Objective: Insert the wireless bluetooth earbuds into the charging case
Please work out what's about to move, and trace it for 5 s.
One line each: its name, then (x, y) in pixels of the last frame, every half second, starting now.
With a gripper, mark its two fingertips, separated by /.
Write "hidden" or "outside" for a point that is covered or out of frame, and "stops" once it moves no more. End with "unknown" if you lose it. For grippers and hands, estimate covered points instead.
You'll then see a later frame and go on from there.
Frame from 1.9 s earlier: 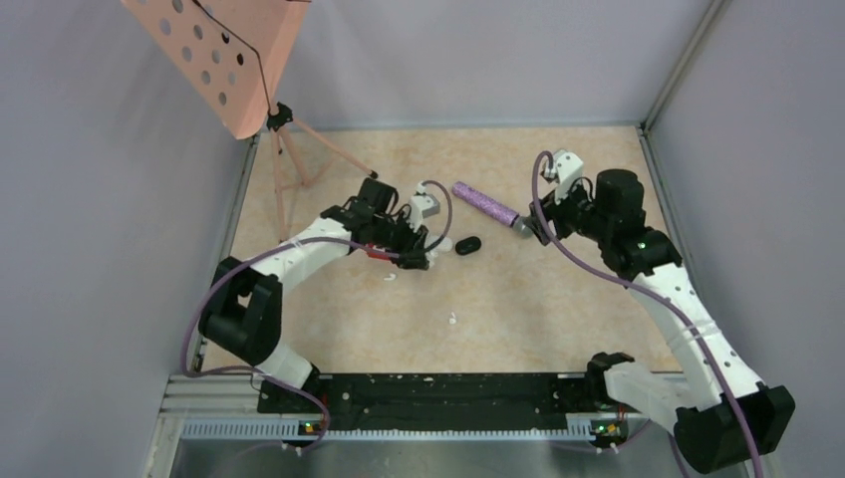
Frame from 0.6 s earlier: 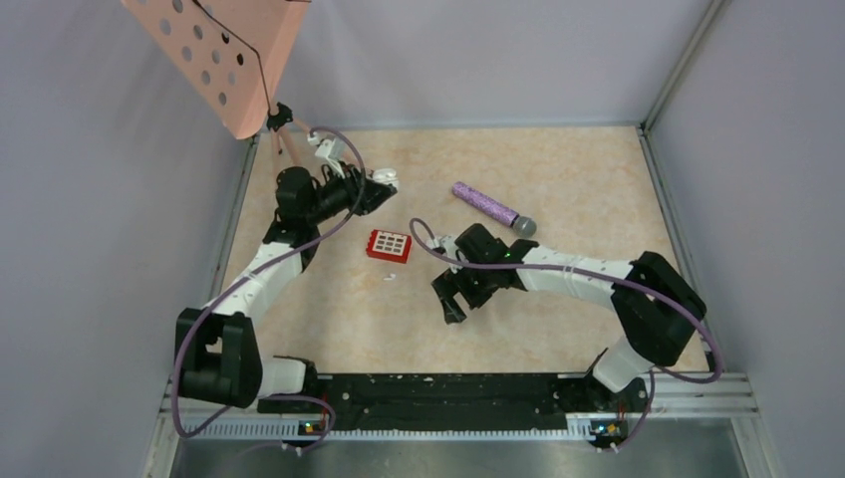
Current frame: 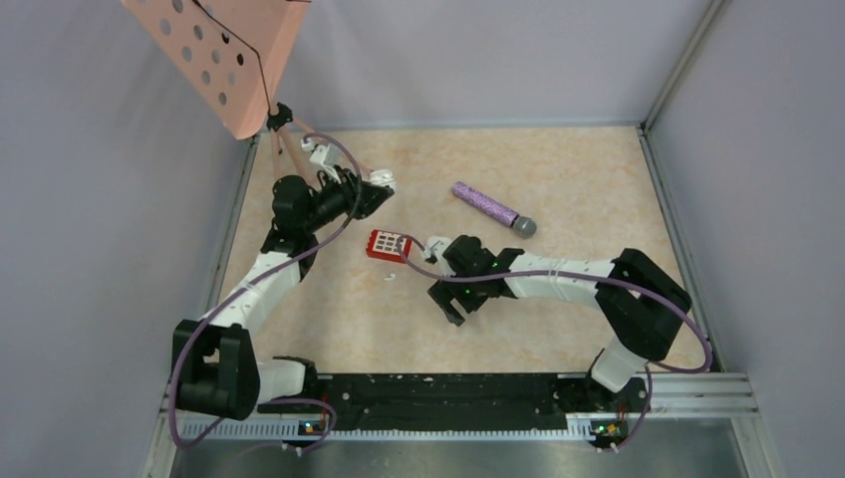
white earbud charging case: (382, 178) (382, 178) (381, 179) (378, 181) (374, 182) (371, 182) (376, 179) (395, 175) (414, 171) (423, 171) (422, 173)
robot's left gripper: (387, 188)/(392, 190) (387, 187)/(392, 189) (388, 190)/(393, 192) (383, 191)/(388, 192) (378, 192)/(383, 193) (375, 191)/(380, 192) (375, 192)/(380, 193) (403, 191)/(407, 192) (434, 176)/(437, 181) (435, 181)/(437, 188) (434, 183)/(437, 190)
robot's right gripper: (451, 318)/(472, 295) (473, 310)/(492, 285) (463, 316)/(472, 302) (463, 315)/(470, 306) (462, 313)/(468, 305) (460, 311)/(464, 305) (460, 310)/(462, 308) (459, 231)/(460, 229) (439, 161)/(440, 159) (433, 161)/(434, 159) (426, 168)/(427, 166)

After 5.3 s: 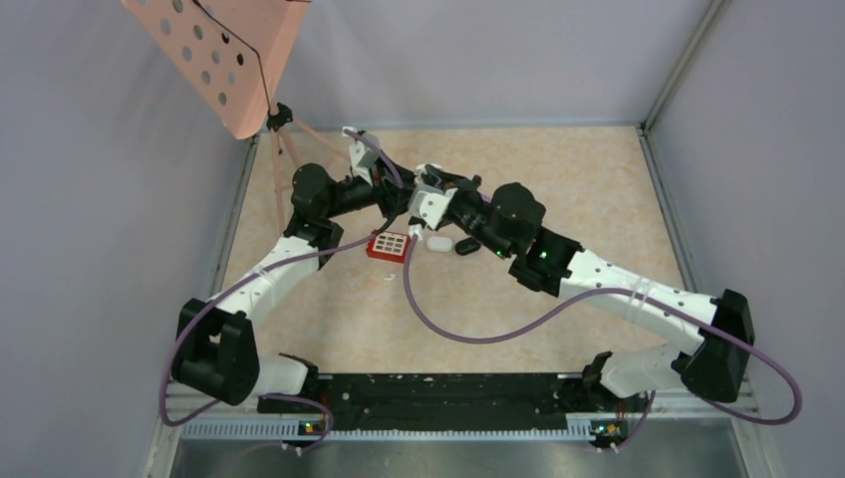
white earbud charging case: (421, 174) (424, 178) (418, 179) (377, 169) (349, 169) (342, 166) (338, 165) (338, 166) (347, 169) (364, 175) (393, 176)
white wireless earbud: (389, 276) (389, 276) (389, 276) (389, 276) (389, 276) hidden hidden hidden hidden hidden (412, 233)
robot's left gripper: (434, 183)/(437, 190) (435, 186)/(437, 194) (432, 186)/(435, 193) (381, 178)/(387, 183) (355, 178)/(362, 180) (348, 175)/(355, 176) (343, 173)/(350, 175) (343, 174)/(351, 176) (344, 176)/(351, 178) (363, 183)/(370, 186) (421, 188)/(423, 194)
robot's right gripper: (424, 169)/(425, 167) (421, 182)/(426, 170) (430, 202)/(438, 172) (441, 238)/(446, 227) (398, 256)/(409, 246) (390, 275)/(402, 270) (390, 278)/(401, 275) (390, 278)/(398, 276) (392, 276)/(393, 275) (425, 260)/(426, 259) (455, 171)/(455, 170)

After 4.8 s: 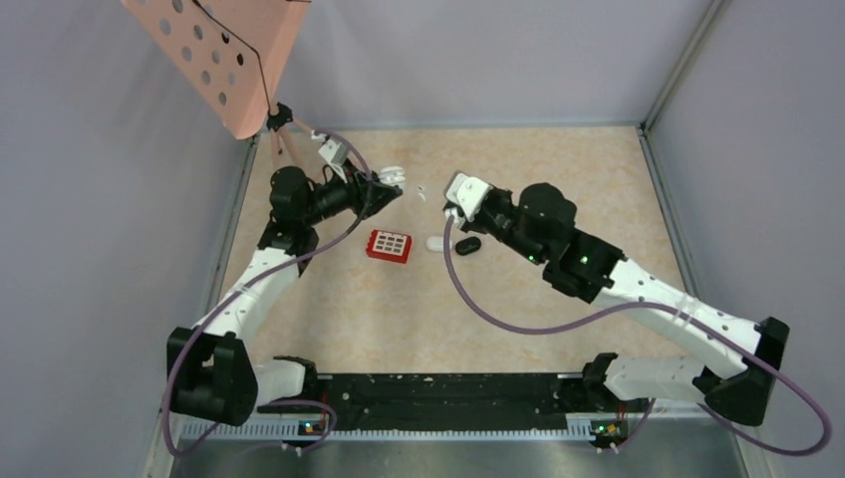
white earbud charging case: (392, 177) (393, 176) (395, 174) (376, 173) (355, 171) (347, 170) (346, 170) (344, 170) (342, 168) (339, 166) (336, 164)
white wireless earbud: (421, 193) (399, 294) (377, 395) hidden hidden hidden hidden hidden hidden hidden (407, 380)
robot's left gripper: (397, 186)/(402, 190) (421, 182)/(424, 187) (401, 184)/(406, 188) (380, 187)/(386, 190) (354, 183)/(361, 185) (351, 179)/(358, 181) (350, 180)/(357, 181) (347, 178)/(354, 180) (349, 172)/(356, 174) (362, 183)/(368, 185) (338, 172)/(345, 173)
robot's right gripper: (452, 187)/(453, 185) (460, 179)/(460, 178) (456, 233)/(462, 216) (414, 350)/(408, 336) (399, 393)/(388, 380) (383, 417)/(369, 408) (378, 419)/(366, 413) (383, 414)/(378, 411) (402, 368)/(401, 366) (403, 321)/(405, 310) (395, 377)/(399, 360)

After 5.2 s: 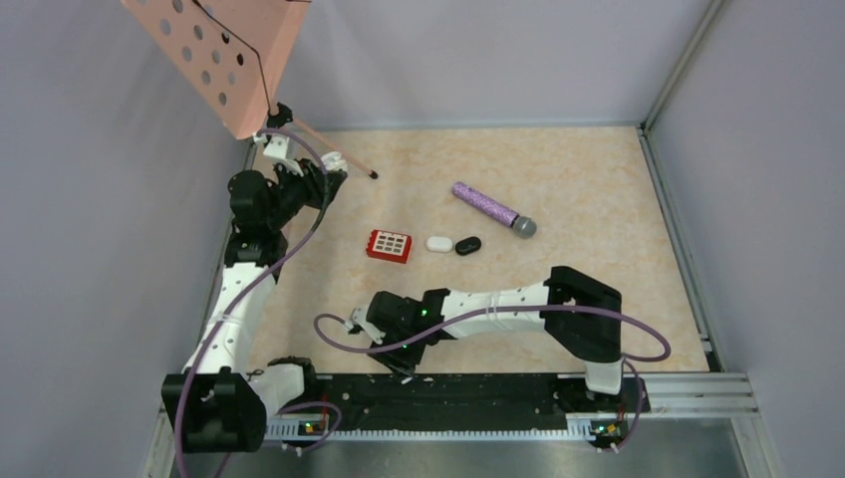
white earbud charging case: (334, 162) (333, 161) (334, 161) (337, 161) (361, 178) (401, 214) (410, 232) (373, 226) (335, 220) (298, 215) (287, 214)
white wireless earbud: (407, 380) (405, 380) (405, 380) (404, 382) hidden hidden hidden hidden hidden (351, 320) hidden
robot's left gripper: (337, 171)/(344, 172) (336, 170)/(343, 171) (337, 170)/(344, 171) (339, 169)/(346, 170) (358, 179)/(364, 182) (420, 231)/(422, 237) (420, 238)/(422, 245) (392, 242)/(397, 247) (332, 234)/(340, 236) (301, 223)/(310, 222) (292, 224)/(301, 222)
robot's right gripper: (399, 375)/(403, 361) (402, 373)/(406, 363) (405, 377)/(409, 367) (406, 371)/(406, 369) (422, 292)/(422, 290) (426, 212)/(426, 210) (425, 208)/(425, 207) (465, 180)/(474, 168) (392, 283)/(390, 269) (359, 335)/(350, 320) (350, 330)/(343, 317)

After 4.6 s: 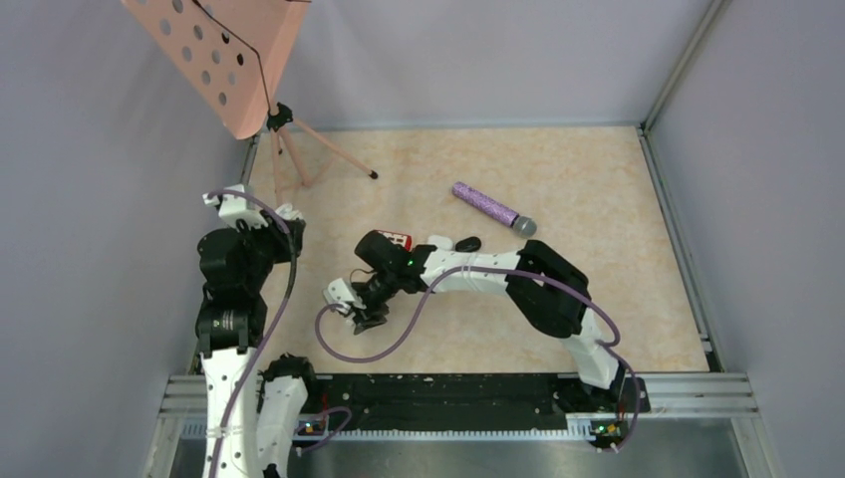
white earbud charging case: (289, 214) (287, 214) (287, 214) (340, 206) (390, 195) (405, 161) (404, 151) (403, 143) stops
robot's left gripper: (294, 223)/(302, 221) (293, 224)/(301, 222) (294, 224)/(302, 222) (331, 222)/(337, 223) (398, 202)/(400, 207) (411, 170)/(412, 174) (413, 159)/(414, 163) (413, 153)/(414, 157) stops
robot's right gripper: (354, 333)/(345, 318) (349, 328)/(342, 316) (346, 324)/(344, 320) (395, 246)/(397, 242) (417, 150)/(422, 148) (416, 138)/(421, 136) (414, 128)/(419, 126) stops

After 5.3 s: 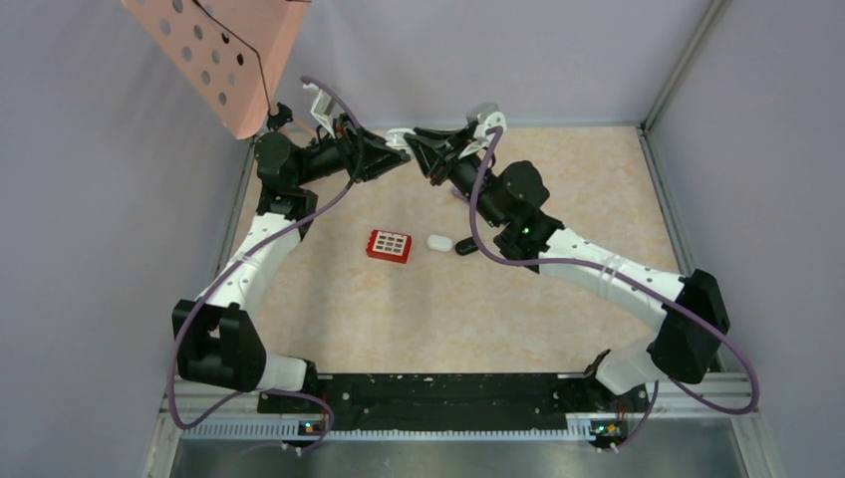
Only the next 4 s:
white earbud charging case: (399, 139) (403, 140) (409, 154) (410, 162) (410, 170) (413, 176) (425, 200) (434, 275) (429, 298)
robot's left gripper: (408, 150)/(410, 154) (409, 151)/(410, 156) (414, 162)/(414, 169) (415, 174)/(414, 181) (416, 180)/(416, 187) (418, 183)/(417, 190) (429, 217)/(430, 220) (431, 287)/(432, 289) (427, 261)/(437, 280)
robot's right gripper: (407, 133)/(412, 130) (393, 145)/(415, 126) (449, 120)/(471, 95) (434, 167)/(442, 138) (422, 171)/(429, 150) (422, 188)/(421, 163) (491, 169)/(518, 143) (524, 198)/(562, 185) (533, 200)/(572, 189)

